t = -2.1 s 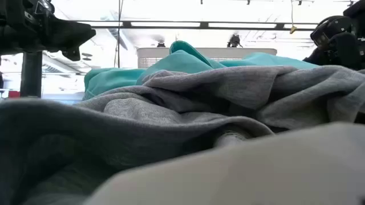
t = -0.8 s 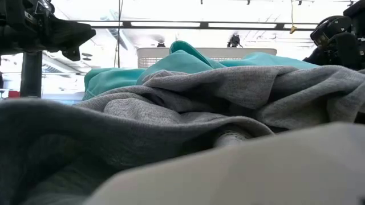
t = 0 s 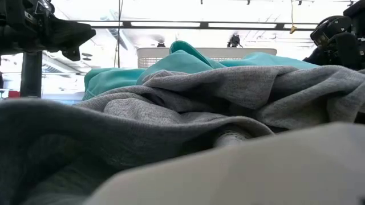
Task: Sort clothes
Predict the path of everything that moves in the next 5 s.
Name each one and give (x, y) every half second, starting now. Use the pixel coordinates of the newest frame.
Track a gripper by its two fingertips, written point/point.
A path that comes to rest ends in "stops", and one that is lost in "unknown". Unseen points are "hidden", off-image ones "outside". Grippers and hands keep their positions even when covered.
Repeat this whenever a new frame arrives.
robot's left gripper: (95, 32)/(91, 28) (95, 32)/(91, 28) (95, 32)/(91, 28) (95, 32)/(91, 28) (94, 31)/(89, 24) (93, 25)/(87, 16) (114, 16)/(111, 8) (155, 5)/outside outside (196, 76)/(194, 74) (206, 76)/(206, 75)

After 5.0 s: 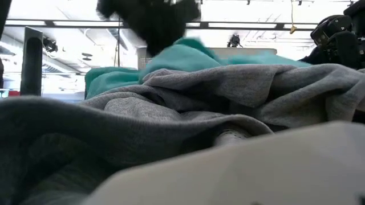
teal garment: (193, 79) (217, 27) (202, 9) (195, 46) hidden hidden hidden hidden hidden hidden hidden
black garment: hidden hidden hidden hidden hidden hidden hidden hidden (40, 37) (175, 4) (166, 16)
robot's left gripper: (206, 76)/(206, 75) outside outside (192, 14)/(194, 13) outside outside (18, 68)/(5, 62) outside outside outside outside

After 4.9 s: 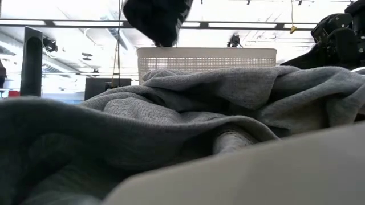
black garment: (158, 10) (200, 38) hidden hidden hidden hidden hidden hidden hidden hidden hidden
light gray sock: hidden hidden hidden hidden hidden hidden hidden hidden hidden (224, 60) (210, 21)
robot's left gripper: outside (198, 5)/(199, 5) (201, 52)/(202, 50) outside (186, 1)/outside (142, 44)/(141, 39) (122, 72)/(120, 68) (120, 73)/(117, 68) (121, 71)/(118, 66) (121, 70)/(119, 65) (124, 61)/(121, 56)
robot's right gripper: (280, 66)/(276, 70) (280, 66)/(276, 70) (280, 66)/(276, 70) (280, 66)/(276, 70) (280, 66)/(276, 70) (280, 36)/(276, 46) (265, 7)/(260, 16) (250, 70)/(245, 72) (257, 123)/(254, 122) (223, 22)/(223, 22) outside

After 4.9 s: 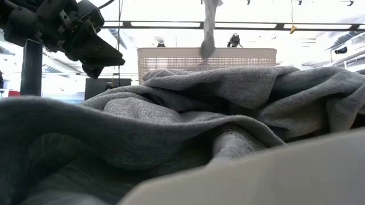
light gray sock: (209, 24) (211, 14) hidden hidden hidden hidden hidden hidden hidden hidden hidden
light gray sock: hidden hidden hidden hidden hidden hidden (214, 35) (201, 18) hidden hidden hidden
robot's left gripper: (125, 62)/(122, 56) (122, 62)/(119, 57) (122, 64)/(119, 58) (122, 63)/(119, 57) (123, 63)/(120, 57) (123, 64)/(121, 58) (153, 62)/(152, 56) (195, 83)/(196, 81) (211, 135)/(211, 137) (207, 97)/(207, 97) (193, 8)/(193, 8)
robot's right gripper: outside outside/(201, 1) outside/(239, 4) (289, 47)/(284, 54) (300, 107)/(291, 110) (263, 83)/(263, 83) outside outside (212, 8)/(215, 10) (215, 6)/(218, 8) outside

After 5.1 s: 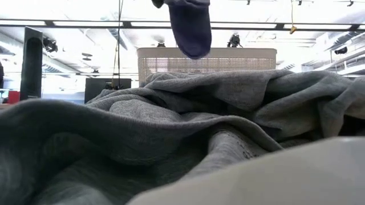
purple sock: (190, 25) (183, 40) hidden hidden hidden hidden hidden hidden hidden hidden hidden
black sock: hidden hidden hidden hidden hidden hidden hidden hidden (220, 37) (184, 42) hidden
robot's left gripper: (190, 0)/(190, 0) (187, 18)/(187, 18) (180, 34)/(183, 33) (185, 15)/(185, 10) (235, 54)/(237, 51) (279, 90)/(283, 88) (269, 130)/(271, 130) (259, 58)/(259, 58) outside (186, 22)/(186, 22) (180, 23)/(180, 17)
robot's right gripper: outside (309, 79)/(307, 83) (306, 139)/(306, 137) (297, 82)/(297, 82) outside (229, 4)/(231, 6) (229, 4)/(234, 9) outside (289, 16)/(288, 27) (313, 108)/(309, 111) (306, 135)/(306, 135)

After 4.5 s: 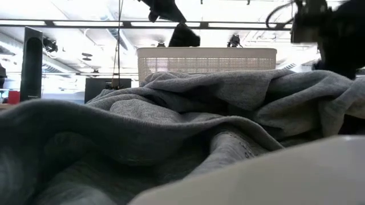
heather gray garment: (182, 138) (182, 138) (182, 138) (182, 138) (182, 138) (182, 138) (187, 136) (205, 112) (204, 10) (193, 33) (186, 52)
robot's left gripper: (186, 22)/(186, 21) (180, 25)/(181, 19) (191, 12)/(189, 3) (207, 60)/(205, 53) (208, 53)/(204, 39) (221, 56)/(222, 46) (241, 152)/(247, 156) (241, 7)/(242, 7) outside outside (191, 33)/(194, 32)
robot's right gripper: (311, 100)/(308, 105) (302, 140)/(302, 140) (269, 13)/(269, 13) (220, 12)/(222, 13) (229, 18)/(234, 22) (245, 5)/(249, 12) outside/(263, 1) (285, 6)/(285, 19) (283, 26)/(281, 41) (269, 34)/(264, 50) (255, 44)/(252, 57)

